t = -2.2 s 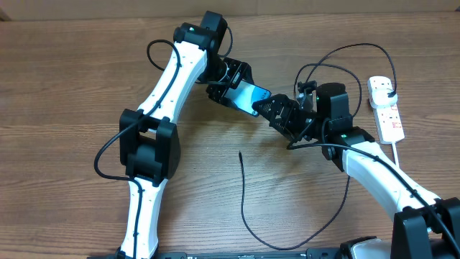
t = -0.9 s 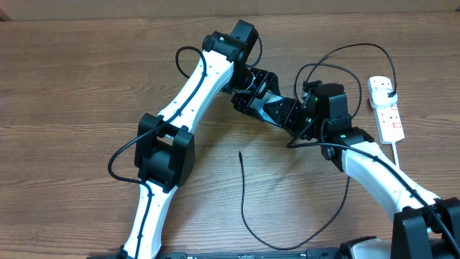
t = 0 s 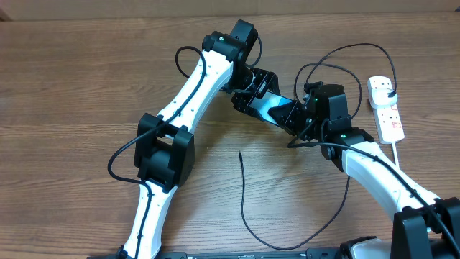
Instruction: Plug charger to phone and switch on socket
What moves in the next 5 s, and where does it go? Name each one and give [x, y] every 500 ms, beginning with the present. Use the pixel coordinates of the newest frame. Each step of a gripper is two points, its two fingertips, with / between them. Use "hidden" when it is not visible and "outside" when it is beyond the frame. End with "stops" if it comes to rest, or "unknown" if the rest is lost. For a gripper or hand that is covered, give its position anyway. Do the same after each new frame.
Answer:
blue-screen smartphone: [272, 109] [267, 101] [262, 94] [255, 86] [249, 78] [252, 77] [257, 71] [264, 66] stops
robot's left gripper: [265, 117]/[278, 95] [259, 118]/[278, 89] [225, 98]/[243, 67] [218, 85]/[238, 51] [217, 82]/[238, 47] [230, 72]/[254, 41] [234, 79]/[257, 49] [240, 75]/[261, 43] [246, 80]/[265, 49] [249, 78]/[265, 48] [252, 72]/[261, 55]
robot's right gripper: [271, 112]/[272, 113] [272, 113]/[272, 113] [270, 103]/[270, 103] [258, 86]/[258, 86] [257, 84]/[257, 84] [258, 83]/[258, 83] [262, 78]/[262, 78] [268, 72]/[268, 72] stops

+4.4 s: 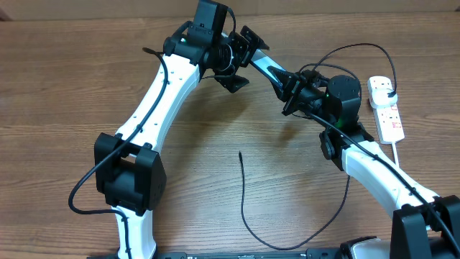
blue-screen smartphone: [264, 65] [262, 66] [261, 68] [260, 70] [247, 69] [215, 63] [208, 66] stops
robot's left gripper: [248, 79]/[266, 47] [252, 73]/[262, 54] [256, 67]/[260, 60] [259, 63]/[260, 61] [255, 65]/[255, 64] [208, 51]/[208, 51] [215, 54]/[215, 54] stops
robot's right gripper: [269, 72]/[269, 72] [268, 72]/[268, 72] [265, 75]/[265, 75] [266, 74]/[266, 74] [267, 67]/[262, 83] [261, 66]/[258, 93] [251, 82]/[257, 97] [269, 86]/[297, 100] [250, 144]/[285, 143] [238, 165]/[269, 162] [235, 163]/[261, 159]

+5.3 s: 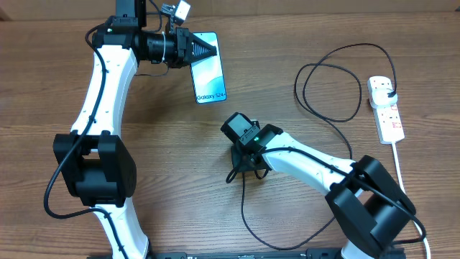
blue-screen smartphone: [207, 68] [207, 68] [207, 67] [208, 63] [209, 56] [210, 38] [211, 16] [211, 10] [210, 10] [210, 10] [212, 14]
black charger cable: [321, 137] [321, 137] [321, 137] [320, 133] [316, 125] [313, 118] [308, 110] [304, 106] stops
robot's left gripper: [214, 51]/[214, 51] [214, 51]/[214, 51] [214, 50]/[214, 50] [214, 49]/[214, 49] [215, 37]/[215, 36] [215, 15]/[215, 15] outside outside outside outside outside
robot's right gripper: [242, 162]/[254, 160] [237, 162]/[248, 160] [241, 162]/[244, 162] [236, 169]/[236, 169] [228, 145]/[228, 145] [226, 98]/[226, 98] [224, 71]/[224, 71] [225, 54]/[225, 54] stops

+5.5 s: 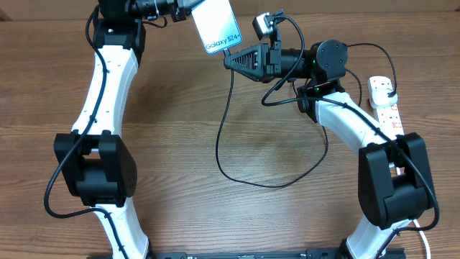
blue-screen smartphone: [214, 18] [215, 20] [206, 23] [192, 28] [195, 36] [211, 78] [227, 121] [229, 136] stops
black charger cable: [304, 108] [304, 108] [301, 109] [297, 110] [298, 113] [300, 124] [301, 136] stops
robot's left gripper: outside outside [231, 5]/[231, 5] [197, 2]/[197, 2] [200, 17]/[200, 17] [222, 67]/[222, 67] [236, 109]/[236, 109] [230, 124]/[231, 124] [229, 125]/[231, 124] [226, 127]/[232, 125] [226, 127]/[231, 125]
robot's right gripper: [226, 60]/[226, 60] [226, 63]/[226, 63] [230, 48]/[227, 53] [253, 38]/[253, 54] [260, 91]/[272, 107] [320, 87]/[341, 105] [333, 95]/[359, 115] stops

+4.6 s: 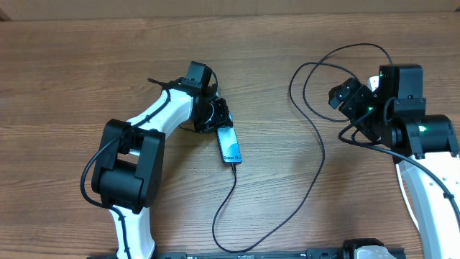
robot's left gripper: [226, 127]/[232, 125] [226, 127]/[232, 125] [221, 129]/[238, 122] [214, 130]/[241, 120] [151, 92]/[193, 88] [134, 95]/[181, 90] stops
robot's right gripper: [333, 96]/[359, 117] [333, 97]/[359, 117] [333, 97]/[359, 117] [333, 97]/[359, 117] [331, 98]/[362, 120] [330, 98]/[361, 120] [388, 96]/[419, 121] [403, 71]/[432, 92] [388, 78]/[414, 98] [376, 88]/[401, 106] [370, 86]/[397, 102]

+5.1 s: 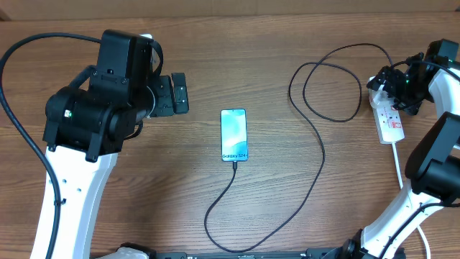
robot's left gripper: [135, 95]/[181, 90] [135, 95]/[181, 90] [135, 95]/[181, 90] [135, 95]/[181, 90] [135, 95]/[181, 90] [135, 95]/[181, 90] [135, 95]/[181, 90] [135, 95]/[181, 90] [135, 95]/[181, 90] [117, 123]/[166, 118] [114, 190]/[156, 183]
robot's right gripper: [370, 86]/[397, 102] [369, 88]/[396, 104] [366, 89]/[392, 105] [367, 94]/[390, 115] [402, 72]/[434, 96] [404, 70]/[439, 93] stops

